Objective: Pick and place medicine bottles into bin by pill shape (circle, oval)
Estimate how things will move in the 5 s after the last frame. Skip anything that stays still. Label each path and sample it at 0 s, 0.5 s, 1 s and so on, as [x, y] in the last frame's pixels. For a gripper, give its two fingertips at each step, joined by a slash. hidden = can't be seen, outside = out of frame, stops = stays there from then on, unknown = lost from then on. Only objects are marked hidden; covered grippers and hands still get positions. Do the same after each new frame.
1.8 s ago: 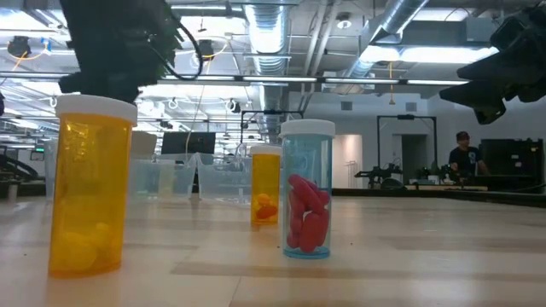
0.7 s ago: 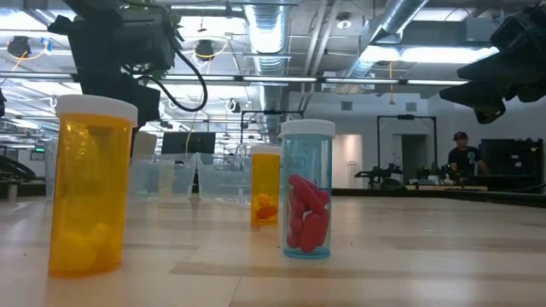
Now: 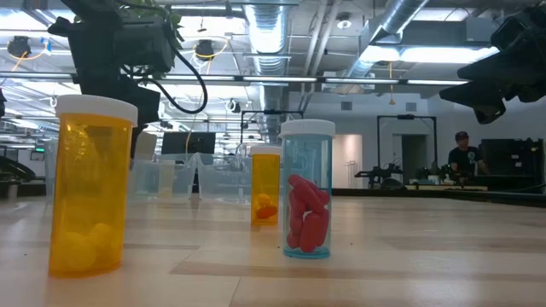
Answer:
left gripper: [118, 161]/[127, 160] [119, 160]/[131, 159] [120, 154]/[136, 154] [131, 123]/[149, 122] [157, 75]/[181, 68] [158, 61]/[208, 80] [107, 9]/[175, 86] [61, 48]/[151, 118] [77, 82]/[152, 138] [80, 94]/[146, 142] [72, 113]/[133, 149]

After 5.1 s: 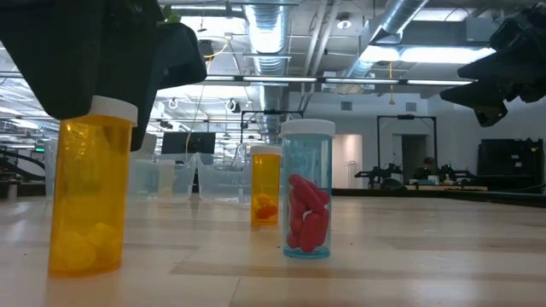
tall amber bottle with round yellow pills: [91, 186] [108, 170] [176, 55] [189, 68] [170, 115] [153, 149] [145, 172] [148, 177] stops
left gripper: [70, 117]/[131, 150] [88, 105]/[125, 136] [170, 24]/[176, 39] [189, 55]/[188, 60] [172, 104]/[171, 106] [156, 136]/[154, 137] [148, 158]/[145, 158] [152, 161]/[148, 161] [151, 161]/[148, 161] [146, 160]/[146, 160] [173, 121]/[175, 119]

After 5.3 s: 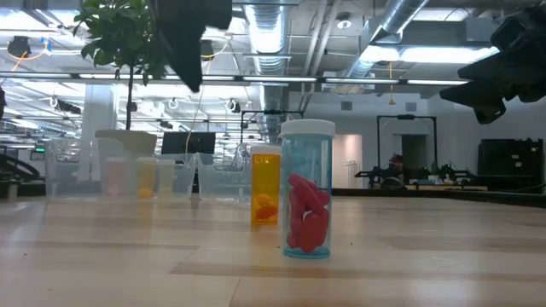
left gripper: [195, 91]/[197, 89] outside outside [0, 111]/[32, 144] [0, 114]/[13, 144] outside outside outside outside outside [0, 179]/[0, 183]

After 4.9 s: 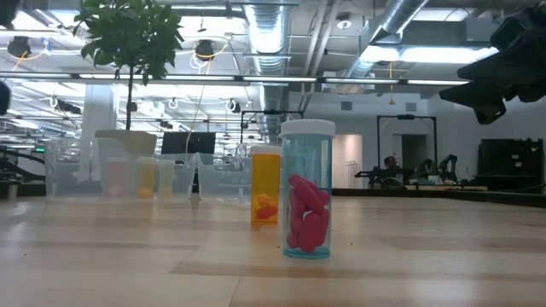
wide amber bottle with oval pills: hidden hidden hidden hidden hidden hidden hidden [105, 143] [134, 122] [130, 157] [123, 172]
left gripper: [0, 179]/[0, 183] [0, 179]/[0, 183] [0, 158]/[0, 166] outside outside [0, 166]/[0, 171] [62, 153]/[55, 158] [130, 129]/[116, 137] [151, 97]/[138, 112] [149, 135]/[137, 147] [144, 155]/[132, 164]

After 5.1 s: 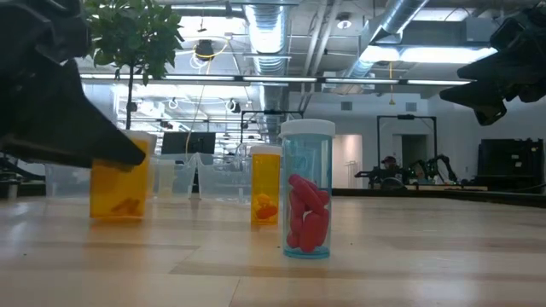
wide amber bottle with oval pills: [121, 175] [120, 178] [120, 178] [119, 178] [119, 178] [120, 178] [121, 178] [121, 178] [121, 178] [125, 178] [155, 153]
left gripper: [142, 159]/[131, 168] [128, 169]/[118, 176] [112, 171]/[106, 172] [115, 156]/[110, 158] [130, 138]/[126, 143] [133, 134]/[132, 141] [133, 138]/[138, 146] [126, 142]/[139, 154] [113, 148]/[130, 163] [125, 152]/[137, 164] [159, 130]/[164, 143]

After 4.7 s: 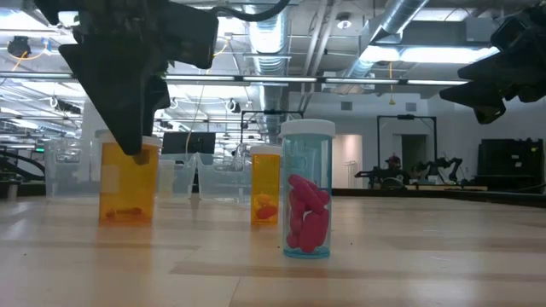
wide amber bottle with oval pills: [129, 177] [172, 137] [165, 164] [106, 177] [104, 178] [103, 178] [102, 178] [66, 184] [31, 191] [7, 194] [5, 194]
left gripper: [132, 153]/[142, 164] [177, 114]/[179, 129] [250, 91]/[253, 84] [223, 92]/[224, 89] [177, 111]/[191, 109] [132, 130]/[157, 128] [86, 148]/[124, 148] [53, 160]/[76, 161] [20, 172]/[29, 173] [0, 186]/[0, 186] [0, 201]/[0, 198]

